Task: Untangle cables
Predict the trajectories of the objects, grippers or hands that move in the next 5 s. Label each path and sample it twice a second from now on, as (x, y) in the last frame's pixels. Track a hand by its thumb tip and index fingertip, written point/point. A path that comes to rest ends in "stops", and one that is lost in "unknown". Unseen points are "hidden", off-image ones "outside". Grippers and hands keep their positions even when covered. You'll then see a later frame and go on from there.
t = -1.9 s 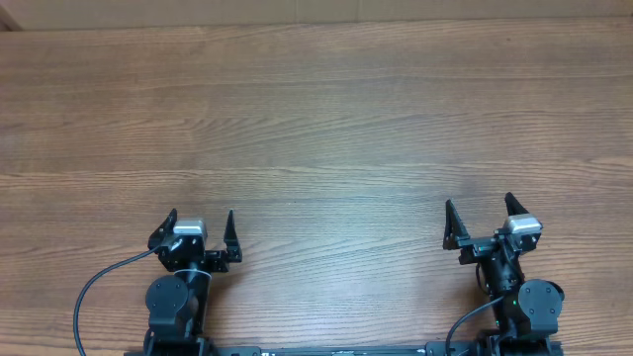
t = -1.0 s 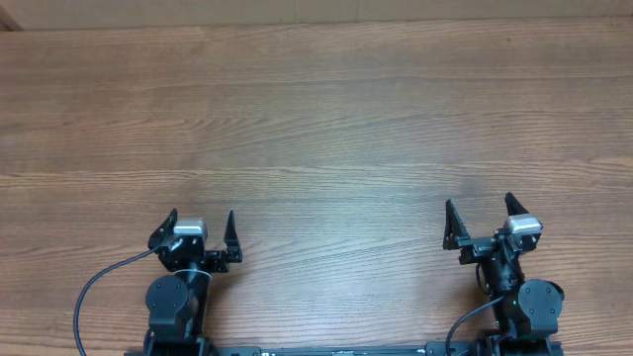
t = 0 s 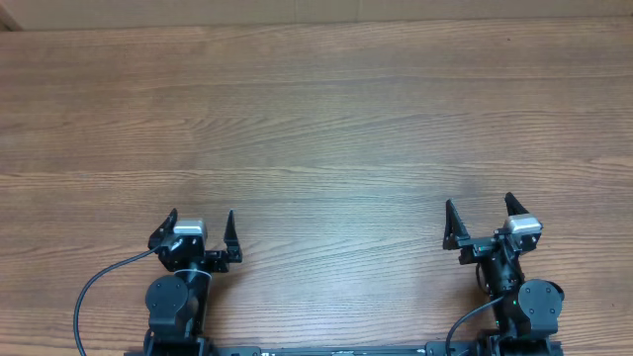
coiled black cable bundle: hidden hidden (292, 287) (324, 159) (331, 152) stops
human hand: outside outside (275, 281)/(263, 297) (311, 154)/(299, 166) (322, 157)/(303, 151) outside outside outside outside outside outside

